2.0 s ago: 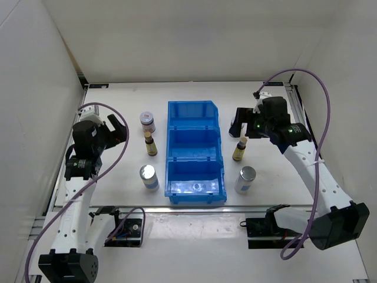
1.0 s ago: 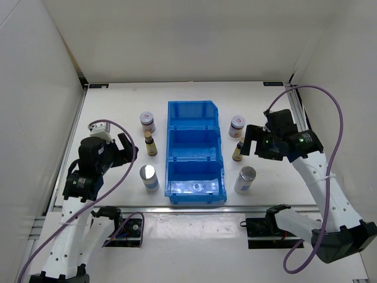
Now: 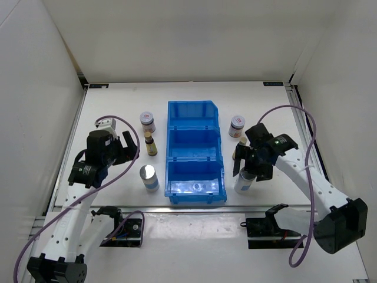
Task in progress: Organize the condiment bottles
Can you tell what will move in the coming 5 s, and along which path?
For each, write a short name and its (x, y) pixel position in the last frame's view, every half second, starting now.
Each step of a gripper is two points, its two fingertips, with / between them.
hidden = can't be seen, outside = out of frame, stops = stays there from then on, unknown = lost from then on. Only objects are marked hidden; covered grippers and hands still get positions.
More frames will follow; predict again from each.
silver-lidded shaker with blue label: (245, 179) (247, 179) (222, 158) (210, 169) stops
silver-lidded shaker with blue label: (150, 178) (150, 178) (150, 178) (150, 178) (150, 178) (150, 178) (149, 178) (153, 166) (169, 152) (183, 166) (184, 166)
robot's left gripper: (119, 153)/(138, 149) (119, 154)/(138, 149) (119, 154)/(138, 149) (119, 154)/(138, 149) (121, 153)/(139, 150) (135, 167)/(153, 162) (139, 175)/(159, 172) (143, 163)/(158, 162) (171, 148)/(186, 149) (178, 159)/(192, 162) (175, 160)/(194, 165)
robot's right gripper: (234, 175)/(256, 179) (241, 178)/(256, 181) (220, 160)/(236, 158) (204, 176)/(217, 170) (198, 177)/(218, 169) (199, 165)/(221, 158) (204, 164)/(226, 157) (210, 163)/(233, 155) (226, 154)/(251, 150) (232, 153)/(257, 150) (232, 153)/(256, 150)

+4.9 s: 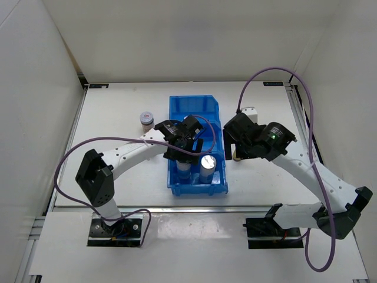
small dark bottle with yellow label: (240, 149) (240, 149) (240, 149) (238, 146) (231, 130) (222, 125) (213, 136) stops
robot's left gripper: (175, 160)/(194, 165) (172, 147)/(193, 150) (125, 138)/(147, 138) (116, 148)/(137, 147) (113, 150)/(135, 149) (115, 151)/(136, 150) (117, 152)/(138, 150) (119, 152)/(140, 151) (121, 150)/(141, 149) (134, 135)/(154, 133) (141, 135)/(153, 134)
robot's right gripper: (231, 153)/(256, 150) (236, 142)/(258, 143) (237, 143)/(250, 144) (239, 142)/(245, 143) (240, 132)/(247, 132) (216, 120)/(223, 119) (211, 129)/(217, 129) (205, 131)/(218, 130) (208, 120)/(229, 118) (217, 127)/(238, 125) (222, 129)/(244, 126)

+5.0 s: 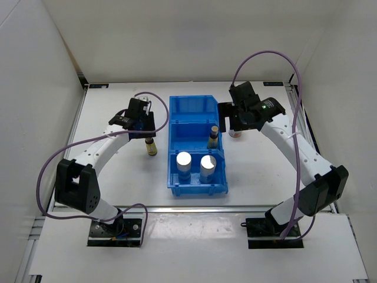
small dark bottle with yellow label: (151, 144) (150, 144) (150, 133) (163, 109) (183, 130) (183, 138) stops
short jar with white lid: (237, 126) (237, 126) (237, 126) (237, 126) (237, 126) (237, 126) (237, 126) (237, 126) (237, 126) (239, 126) (225, 97)
robot's left gripper: (141, 135)/(153, 134) (145, 133)/(151, 133) (144, 122)/(150, 121) (159, 95)/(166, 95) (183, 117)/(189, 117) (181, 128)/(187, 129) (174, 128)/(192, 130) (161, 105)/(182, 107) (115, 129)/(136, 128) (109, 138)/(131, 136) (113, 138)/(134, 136)
robot's right gripper: (222, 129)/(244, 126) (224, 132)/(246, 130) (227, 131)/(250, 129) (234, 134)/(257, 132) (242, 134)/(265, 134) (243, 135)/(266, 135) (242, 135)/(265, 135) (240, 118)/(261, 121) (231, 123)/(250, 126) (233, 126)/(246, 128) (218, 96)/(232, 97)

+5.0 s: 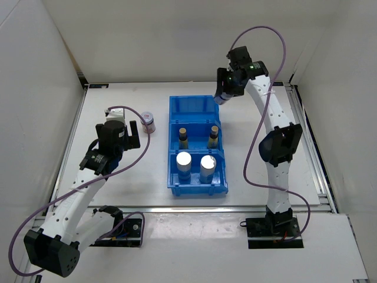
short jar with white lid: (224, 96) (214, 110) (212, 112) (209, 114) stops
short jar with white lid: (148, 122) (148, 122) (148, 122) (148, 122) (148, 122) (148, 122) (147, 123) (164, 79) (187, 108) (183, 114) (183, 114)
robot's left gripper: (113, 138)/(134, 136) (114, 139)/(135, 137) (113, 139)/(134, 138) (113, 138)/(135, 137) (132, 115)/(151, 114) (138, 117)/(154, 114) (141, 119)/(153, 118) (157, 72)/(171, 72) (183, 104)/(195, 107) (179, 111)/(193, 113) (173, 97)/(190, 99)
robot's right gripper: (217, 95)/(230, 96) (206, 112)/(218, 111) (206, 113)/(218, 112) (210, 105)/(229, 104) (239, 114)/(261, 114) (242, 126)/(264, 125) (241, 126)/(264, 126) (244, 128)/(266, 127) (242, 129)/(265, 128) (240, 134)/(262, 134) (246, 131)/(269, 131)

